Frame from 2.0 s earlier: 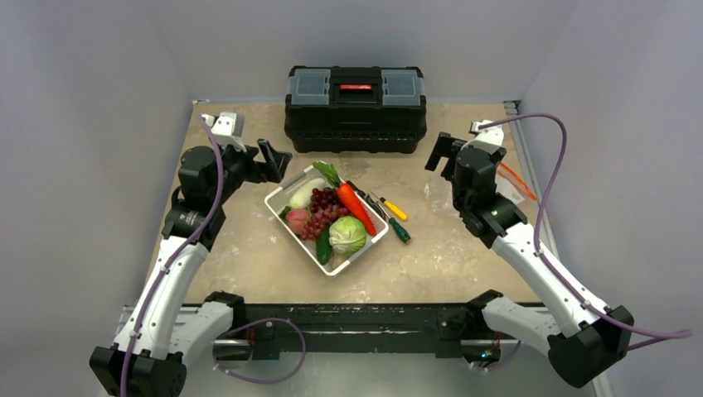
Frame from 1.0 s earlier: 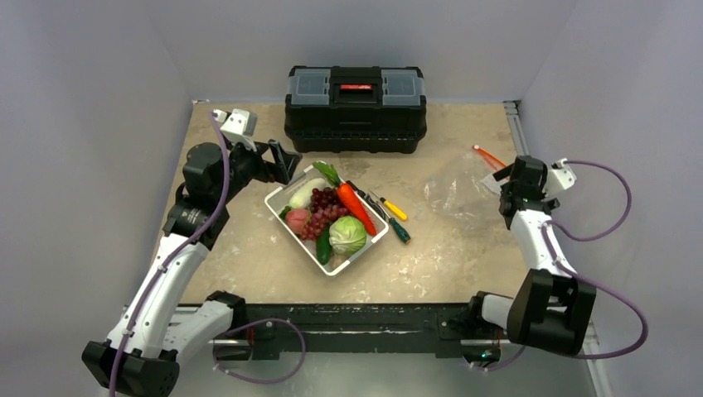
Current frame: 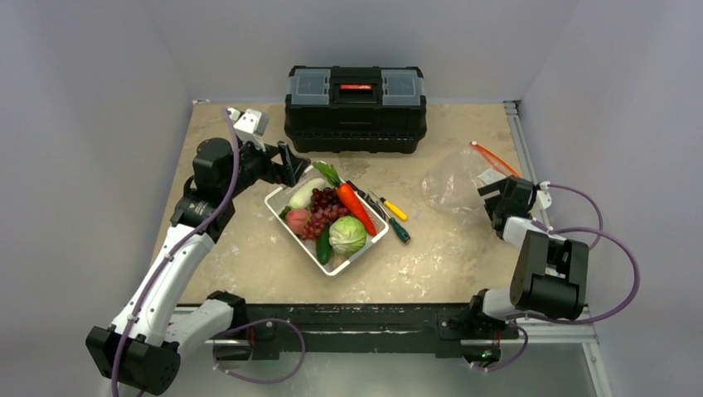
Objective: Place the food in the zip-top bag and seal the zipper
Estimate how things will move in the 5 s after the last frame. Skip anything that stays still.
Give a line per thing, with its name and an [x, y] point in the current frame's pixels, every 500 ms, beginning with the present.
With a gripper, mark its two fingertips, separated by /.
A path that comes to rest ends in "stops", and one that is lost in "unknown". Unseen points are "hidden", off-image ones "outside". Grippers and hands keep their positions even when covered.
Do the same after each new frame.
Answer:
clear zip-top bag with orange zipper: [469, 181] [462, 174] [451, 163] [440, 152] [408, 172] [376, 192] [350, 210] [345, 214] [342, 210] [333, 198] [333, 191]
robot's left gripper: [279, 149]/[309, 160] [280, 149]/[309, 160] [281, 150]/[309, 160] [287, 152]/[313, 162] [275, 142]/[304, 160] [292, 145]/[315, 168] [311, 156]/[325, 171] [325, 167]/[332, 175] [331, 175]/[332, 176] [312, 160]/[313, 161] [312, 161]/[312, 161]
robot's right gripper: [483, 190]/[495, 214] [482, 201]/[486, 210] [491, 194]/[491, 195] [447, 150]/[448, 150] [403, 164]/[403, 163] [371, 191]/[371, 190] [364, 198]/[364, 197] [360, 204]/[360, 203] [361, 203]/[361, 202] [372, 176]/[380, 168] [350, 163]/[383, 159]

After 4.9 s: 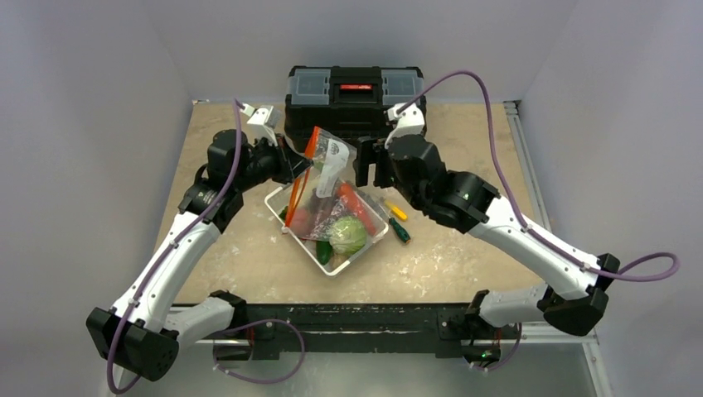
clear zip-top bag with orange zipper: [332, 191] [339, 188] [345, 186] [354, 177] [368, 161] [360, 167] [352, 171] [348, 169] [348, 171] [370, 174] [434, 172]
robot's left gripper: [311, 161]/[312, 161] [315, 162]/[316, 162] [320, 162]/[321, 162] [324, 164]/[325, 164] [325, 161]/[338, 173] [336, 176]/[342, 180] [329, 175]/[330, 176] [329, 178]/[329, 179] [330, 178]/[331, 178] [337, 181]/[341, 182] [329, 176]/[350, 184]
robot's right gripper: [356, 161]/[388, 156] [303, 201]/[331, 197] [301, 193]/[333, 193] [325, 194]/[327, 194] [367, 173]/[369, 173] [350, 194]/[351, 194] [337, 188]/[366, 180] [335, 195]/[359, 190] [351, 185]/[362, 183] [377, 177]/[378, 177] [447, 181]/[449, 181]

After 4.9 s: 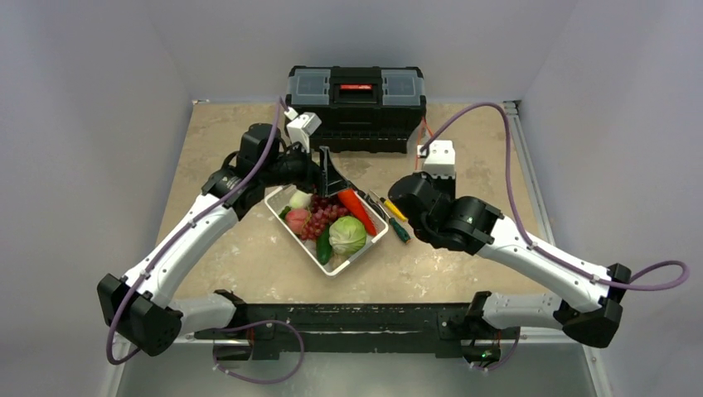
clear zip-top bag with orange zipper: [435, 168] [431, 199] [427, 204] [440, 203] stops
orange carrot with green leaves: [348, 198] [348, 198] [348, 198] [348, 198] [348, 198] [348, 198] [350, 198] [345, 190] [368, 180] [398, 192] [404, 196]
robot's left gripper: [331, 177]/[349, 184] [330, 184]/[354, 192] [325, 186]/[347, 193] [321, 192]/[345, 191] [337, 191]/[356, 189] [336, 193]/[357, 188] [337, 193]/[350, 189] [333, 184]/[345, 182] [356, 169]/[365, 172] [395, 187]/[405, 193] [400, 190]/[410, 196]
robot's right gripper: [439, 178]/[441, 178] [424, 208]/[425, 208] [409, 210]/[410, 210] [423, 208]/[424, 208] [429, 212]/[431, 212] stops

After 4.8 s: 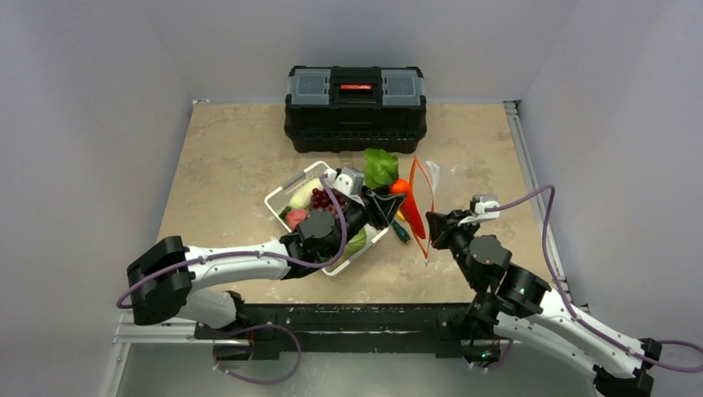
clear zip-top bag with orange zipper: [440, 206] [438, 208] [427, 214] [420, 223] [420, 223] [420, 222] [418, 218] [420, 211] [435, 210] [434, 213] [430, 217]
orange carrot with green leaves: [399, 192] [414, 206] [412, 212] [410, 223] [418, 226] [427, 228] [424, 225] [419, 221] [435, 223] [432, 227] [429, 227]
robot's left gripper: [394, 187]/[404, 193] [410, 201]/[420, 205] [410, 205]/[420, 206] [402, 213]/[412, 210] [397, 213]/[410, 209] [383, 217]/[409, 213] [372, 216]/[395, 216] [408, 223]/[414, 223] [437, 203]/[438, 203] [434, 200]/[434, 200] [429, 208]/[429, 207]
robot's right gripper: [427, 212]/[429, 212] [427, 212]/[428, 212] [426, 214]/[427, 214] [416, 211]/[417, 211] [407, 208]/[408, 208] [415, 207]/[416, 206] [417, 201]/[419, 201] [426, 196]/[427, 196] [441, 197]/[443, 197] [445, 181]/[448, 181] [427, 194]/[450, 192]

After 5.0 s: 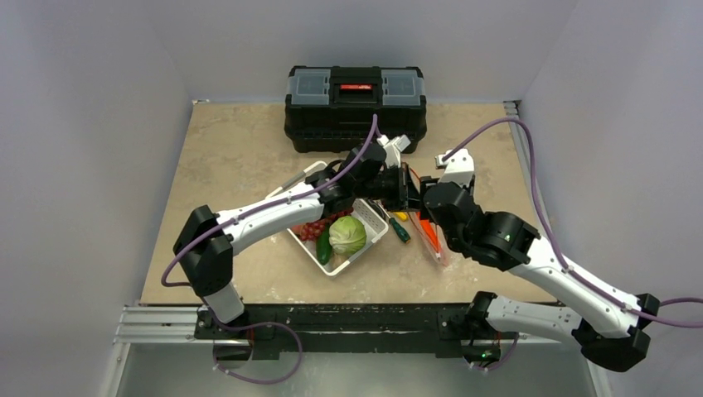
clear zip-top bag with orange zipper: [429, 217] [428, 217] [425, 214] [425, 210] [428, 215] [421, 218] [419, 218] [418, 218] [419, 219] [414, 221] [409, 224]
orange carrot with green leaves: [428, 227] [428, 226] [424, 221] [422, 221] [425, 230] [422, 228] [420, 228] [420, 228] [417, 227] [412, 225] [416, 231]
green cabbage: [347, 235] [347, 235] [347, 235] [347, 235] [347, 235] [347, 237] [346, 237] [349, 222] [381, 199] [391, 200] [385, 211]
robot's left gripper: [428, 208]/[429, 208] [424, 208]/[425, 208] [408, 208]/[419, 208] [334, 207]/[361, 213] [332, 224]/[362, 229] [331, 225]/[361, 233] [336, 229]/[355, 235] [340, 219]/[346, 221] [376, 190]/[381, 193] [386, 189]/[393, 191] [374, 207]/[384, 207]
robot's right gripper: [427, 194]/[449, 192] [427, 204]/[441, 202] [430, 200]/[431, 199] [434, 194]/[435, 194] [438, 200]/[440, 199] [413, 206]/[415, 206] [411, 206]/[413, 205] [412, 206]/[413, 206] [409, 206]/[411, 206] [416, 206]/[417, 206] [411, 202]/[412, 201]

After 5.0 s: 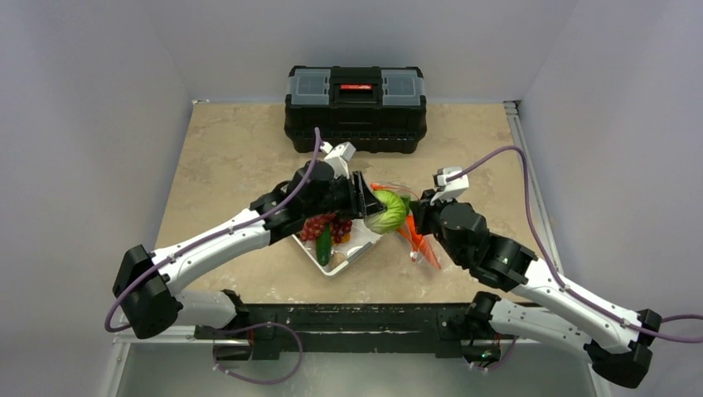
clear zip-top bag with orange zipper: [409, 224] [404, 222] [399, 222] [391, 224] [394, 233] [395, 238] [400, 244] [403, 249] [400, 246] stops
orange carrot with green leaves: [416, 231] [410, 225] [406, 224] [400, 227] [399, 244] [399, 254] [406, 258] [413, 260] [409, 259] stops
green cabbage: [384, 212] [378, 220] [378, 219] [370, 213] [378, 213] [382, 216] [388, 222] [393, 226] [393, 227] [398, 229] [400, 231]
robot's left gripper: [374, 207]/[384, 207] [365, 218]/[377, 212] [365, 221]/[375, 209] [356, 217]/[362, 202] [367, 216]/[376, 203] [372, 216]/[387, 211] [381, 214]/[395, 219] [391, 215]/[398, 228] [369, 203]/[397, 226] [354, 209]/[374, 218] [375, 228]/[381, 229]
robot's right gripper: [411, 202]/[412, 201] [397, 202]/[398, 201] [391, 204]/[392, 203] [383, 209]/[384, 208] [384, 213]/[385, 212] [391, 209]/[392, 209] [394, 204]/[395, 203] [396, 211]/[398, 211] stops

